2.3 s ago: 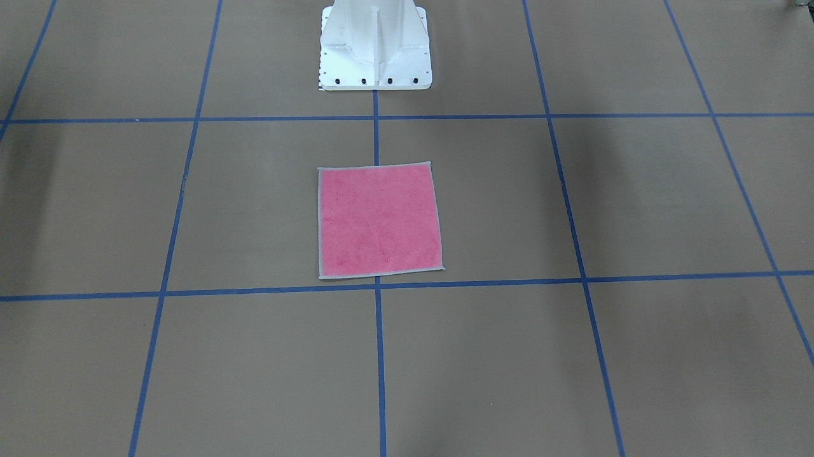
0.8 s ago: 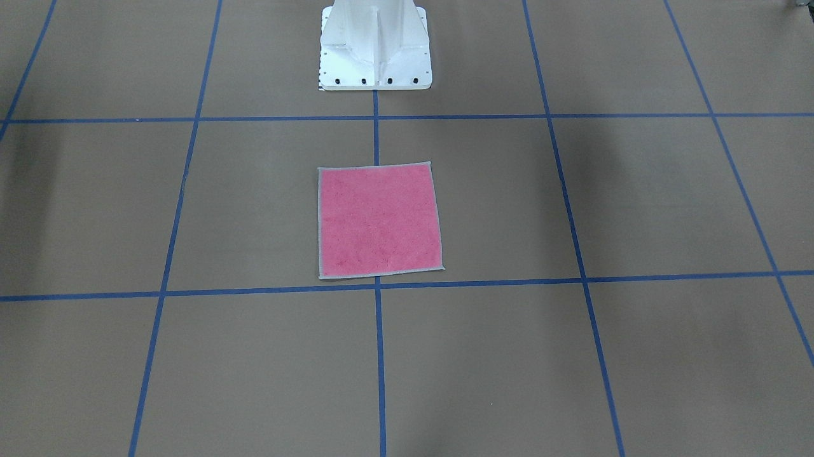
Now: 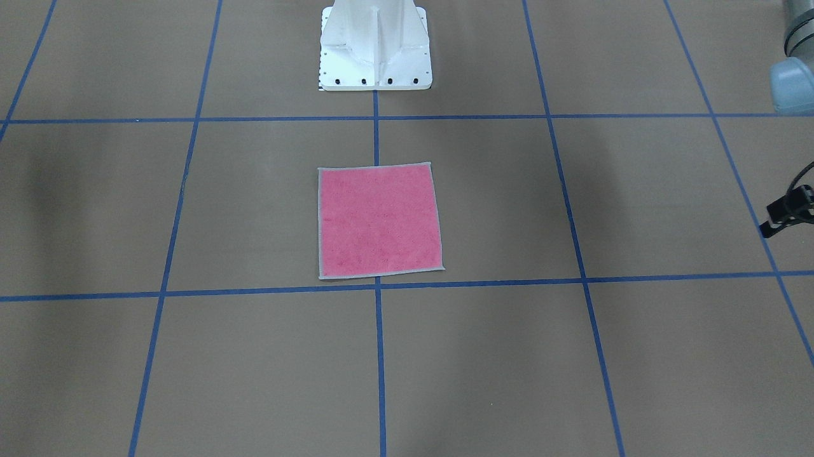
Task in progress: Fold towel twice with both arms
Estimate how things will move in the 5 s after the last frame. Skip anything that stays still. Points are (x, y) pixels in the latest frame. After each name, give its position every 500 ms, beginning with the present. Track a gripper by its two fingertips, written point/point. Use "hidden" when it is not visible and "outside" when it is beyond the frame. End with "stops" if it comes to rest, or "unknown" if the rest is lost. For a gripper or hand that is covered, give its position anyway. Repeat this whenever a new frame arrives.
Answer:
robot's left gripper: outside/(762, 232) (657, 231)/(612, 233) (533, 212)/(493, 216) (467, 188)/(432, 192) (446, 173)/(411, 176) (439, 166)/(405, 170) (438, 166)/(405, 169) (437, 167)/(405, 170) (433, 167)/(405, 170) (429, 167)/(405, 170) (425, 167)/(406, 169)
robot's right gripper: outside (49, 224)/outside (116, 217)/(65, 222) (179, 207)/(135, 214) (211, 199)/(169, 206) (214, 198)/(172, 205) stops

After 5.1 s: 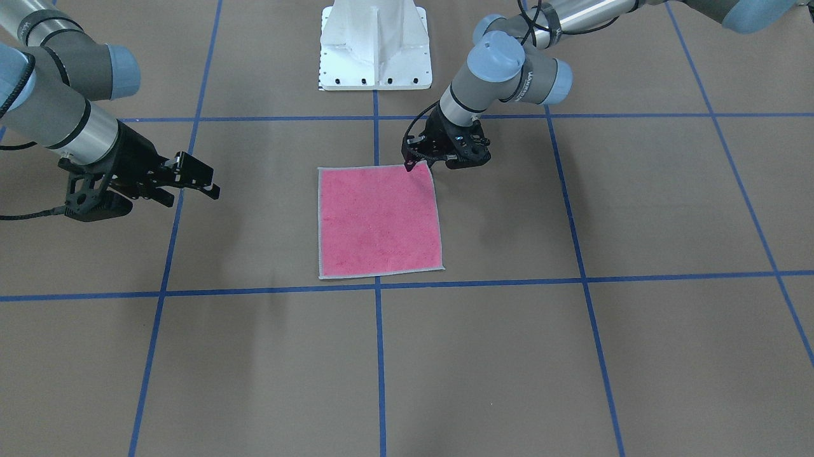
robot's right gripper: (218, 196)/(175, 204) (226, 194)/(184, 201) (261, 187)/(219, 194) (309, 189)/(268, 191) (343, 187)/(305, 187) (347, 188)/(311, 186) (346, 186)/(310, 184) (346, 182)/(312, 181) (347, 180)/(313, 178) stops

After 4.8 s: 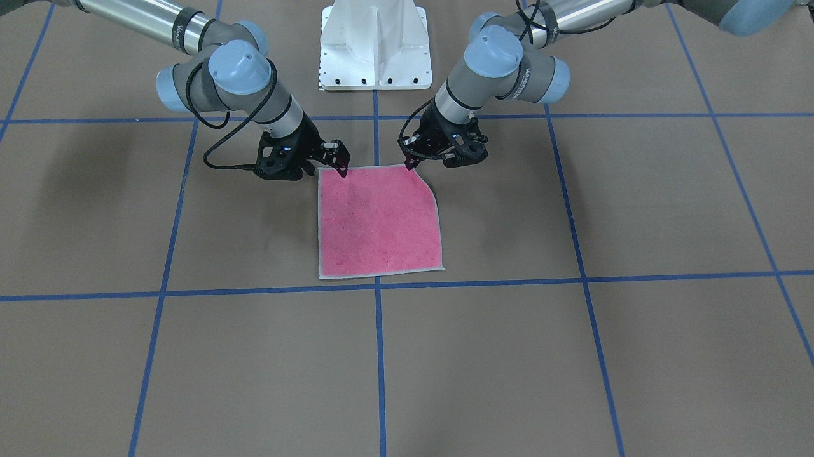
pink and grey towel: (379, 222) (379, 222) (379, 225) (378, 229) (377, 233) (377, 237) (378, 241) (379, 246) (379, 249) stops
robot's left gripper: (407, 168)/(407, 168) (407, 168)/(407, 168) (407, 167)/(407, 167) (408, 169)/(408, 169) (415, 184)/(415, 184) (414, 207)/(413, 207) (421, 217)/(420, 217) (423, 219)/(422, 219) (427, 224)/(427, 224) (435, 234)/(435, 234) (430, 242)/(430, 242)
robot's right gripper: (347, 177)/(316, 176) (344, 177)/(319, 176) (330, 175)/(330, 175) (333, 172)/(332, 172) (323, 190)/(323, 190) (321, 217)/(321, 217) (322, 236)/(322, 236) (326, 258)/(326, 258) (329, 263)/(329, 263) (330, 267)/(330, 267) (327, 271)/(327, 271)

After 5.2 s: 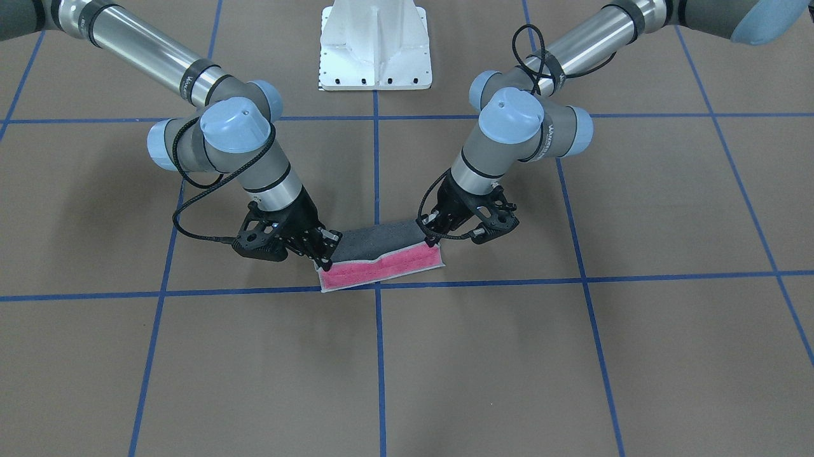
pink and grey towel: (379, 255) (379, 256) (379, 257) (379, 258) (379, 258) (379, 258) (379, 258) (379, 256) (382, 244) (392, 217) (401, 193)
robot's left gripper: (429, 244)/(429, 244) (430, 246)/(430, 246) (438, 243)/(422, 249) (451, 240)/(417, 254) (465, 247)/(430, 262) (467, 247)/(432, 263) (467, 246)/(433, 262) (468, 247)/(434, 263) (471, 247)/(437, 264) (475, 247)/(441, 264) (479, 249)/(445, 266)
robot's right gripper: (329, 271)/(328, 271) (331, 271)/(331, 271) (335, 274)/(321, 272) (349, 272)/(310, 265) (346, 265)/(306, 256) (343, 255)/(304, 244) (341, 251)/(305, 241) (331, 246)/(316, 243) (326, 230)/(325, 230) (361, 182)/(360, 182) (406, 140)/(405, 140)

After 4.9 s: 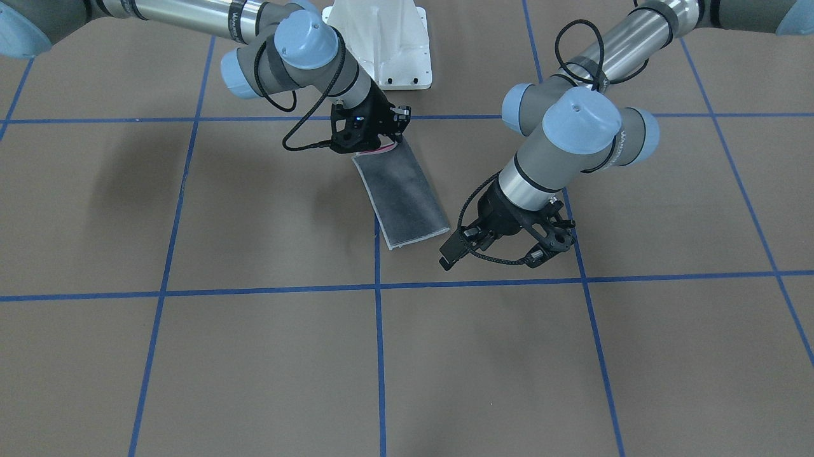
pink and grey towel: (401, 193) (407, 189) (414, 186) (420, 182) stops
robot's left gripper: (479, 249)/(445, 266) (481, 249)/(447, 266) (481, 249)/(447, 266) (494, 253)/(461, 271) (531, 244)/(501, 263) (518, 196)/(489, 209) (480, 145)/(451, 155) (461, 127)/(433, 136) (456, 127)/(430, 135) (452, 131)/(429, 138) (451, 134)/(431, 140)
robot's right gripper: (402, 142)/(401, 142) (432, 136)/(431, 136) (450, 132)/(441, 134) (456, 123)/(421, 129) (391, 154)/(349, 158) (322, 201)/(279, 201) (286, 219)/(241, 219) stops

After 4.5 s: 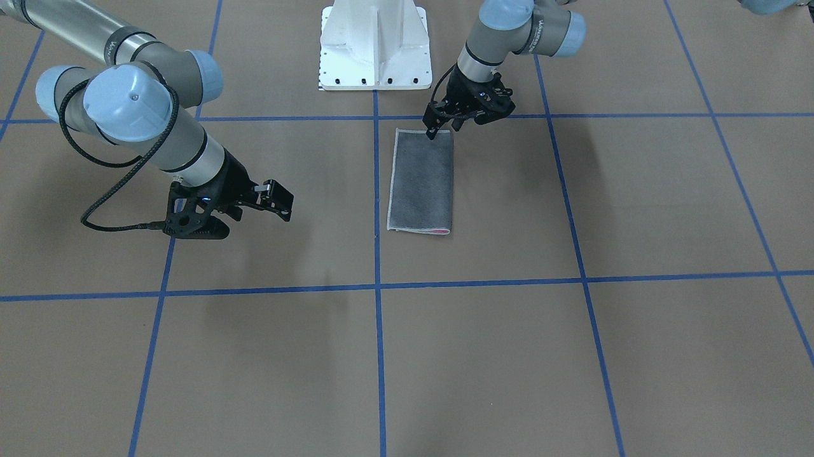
pink and grey towel: (421, 182) (421, 182) (421, 182) (419, 182) (416, 182) (416, 190) (417, 199) (422, 202) (428, 205) (435, 209) (440, 212)
robot's left gripper: (452, 131)/(429, 138) (451, 134)/(431, 140) (446, 136)/(435, 139) (432, 134)/(432, 134) (413, 129)/(413, 129) (404, 141)/(403, 141) (410, 181)/(410, 181) (429, 199)/(429, 199) (442, 200)/(442, 200) (451, 204)/(450, 204) (458, 209)/(458, 209)

